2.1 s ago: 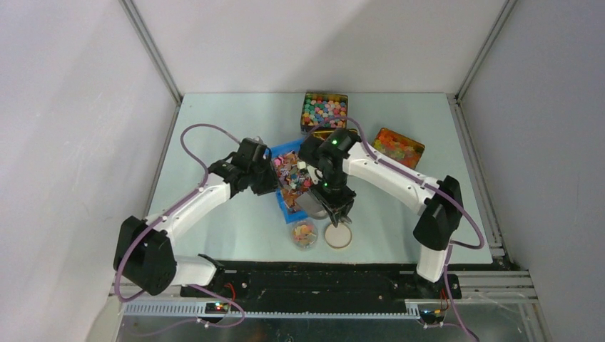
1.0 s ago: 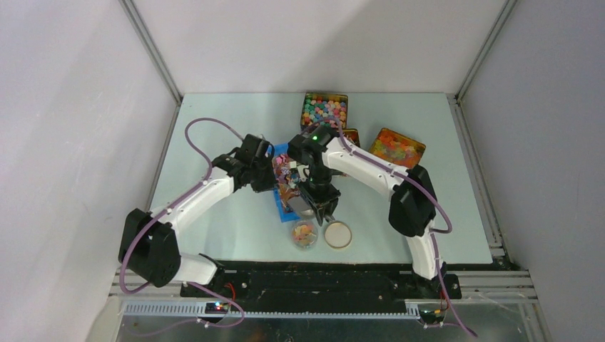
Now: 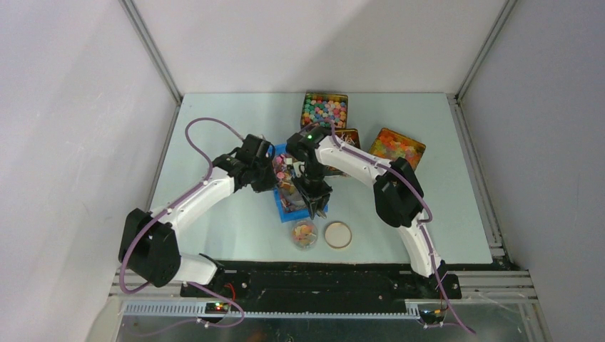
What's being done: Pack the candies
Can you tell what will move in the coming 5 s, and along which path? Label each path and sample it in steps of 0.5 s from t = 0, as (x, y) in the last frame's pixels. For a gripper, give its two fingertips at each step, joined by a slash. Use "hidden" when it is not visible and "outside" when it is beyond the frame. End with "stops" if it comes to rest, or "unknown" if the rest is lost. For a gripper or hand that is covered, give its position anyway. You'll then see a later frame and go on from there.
metal scoop: (301, 198) (299, 193) (304, 194) (307, 203) (315, 223) (317, 242) (318, 245) stops
robot's left gripper: (278, 187)/(278, 187) (278, 187)/(278, 187) (275, 183)/(286, 179) (268, 190)/(282, 184) (272, 207)/(286, 200) (284, 219)/(292, 215) (288, 228)/(293, 226) (291, 235)/(296, 234) stops
robot's right gripper: (314, 216)/(318, 215) (314, 215)/(318, 214) (322, 217)/(326, 215) (328, 228)/(332, 226) (334, 246)/(338, 242) (341, 267)/(345, 264) stops

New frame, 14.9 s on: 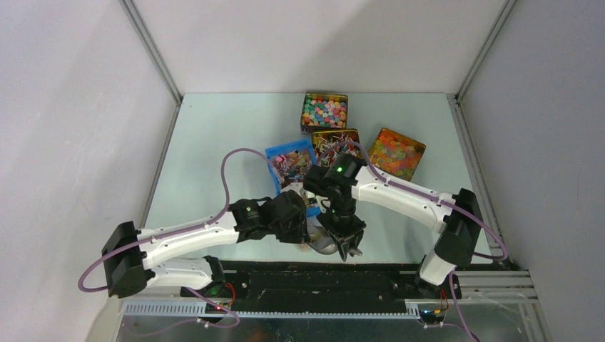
metal scoop: (328, 241) (330, 241) (330, 246) (331, 244) (333, 236) (323, 215) (319, 208) (307, 205) (299, 198) (296, 192) (294, 190)
robot's left gripper: (303, 239)/(309, 239) (304, 238)/(313, 239) (299, 232)/(314, 233) (293, 222)/(305, 217) (286, 215)/(295, 208) (275, 205)/(283, 198) (270, 192)/(279, 188) (267, 197)/(275, 194) stops
robot's right gripper: (346, 257)/(350, 255) (347, 256)/(352, 254) (350, 263)/(354, 260) (352, 260)/(356, 257) (356, 258)/(360, 254) (345, 237)/(349, 235) (336, 229)/(340, 227) (323, 224)/(328, 222) (313, 217)/(317, 216) (308, 211)/(312, 210) (304, 212)/(309, 211)

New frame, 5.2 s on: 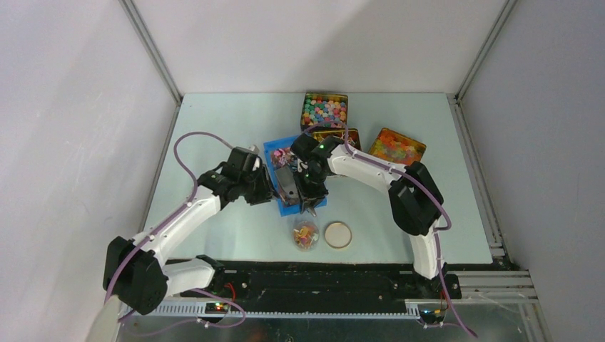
metal scoop: (293, 189) (298, 193) (311, 207) (326, 228) (330, 243) (330, 248) (328, 249) (325, 247) (323, 243) (322, 237) (320, 232)
robot's left gripper: (271, 199)/(278, 196) (269, 196)/(277, 193) (262, 198)/(279, 193) (260, 199)/(280, 193) (260, 203)/(280, 197) (260, 204)/(280, 198) (260, 206)/(279, 200) (260, 207)/(279, 201) (260, 209)/(279, 203) stops
robot's right gripper: (303, 211)/(308, 210) (313, 218)/(317, 217) (331, 234)/(335, 232) (348, 255)/(352, 252) (354, 270)/(358, 267) (353, 272)/(357, 269) (353, 269)/(357, 265) (347, 270)/(352, 267) (348, 271)/(353, 269) (345, 269)/(349, 268) (344, 261)/(348, 259)

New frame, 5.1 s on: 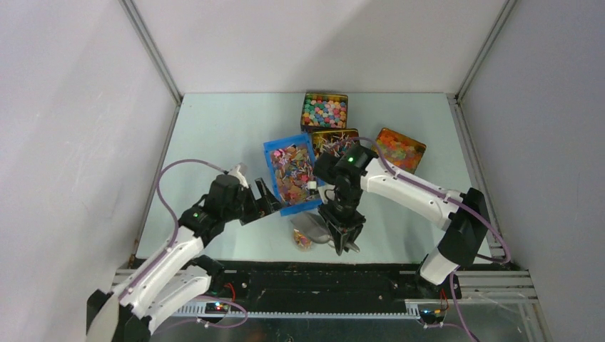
metal scoop: (320, 231) (305, 200) (297, 186) (301, 192) (297, 185) (294, 181) (293, 181) (292, 179) (293, 184) (299, 190) (305, 194)
robot's left gripper: (264, 213)/(283, 205) (267, 195)/(283, 185) (268, 192)/(275, 187) (270, 188)/(275, 185) (271, 187)/(275, 185) (271, 186)/(275, 184) (270, 186)/(275, 183) (269, 187)/(273, 184) (264, 189)/(274, 184) (260, 192)/(273, 185) (256, 195)/(273, 186)
robot's right gripper: (341, 252)/(345, 250) (321, 218)/(326, 216) (310, 204)/(314, 202) (316, 214)/(321, 212) (310, 203)/(314, 202) (308, 202)/(312, 201) (310, 206)/(314, 204) (302, 202)/(306, 201) (311, 209)/(315, 208) (320, 219)/(324, 216) (333, 234)/(337, 231)

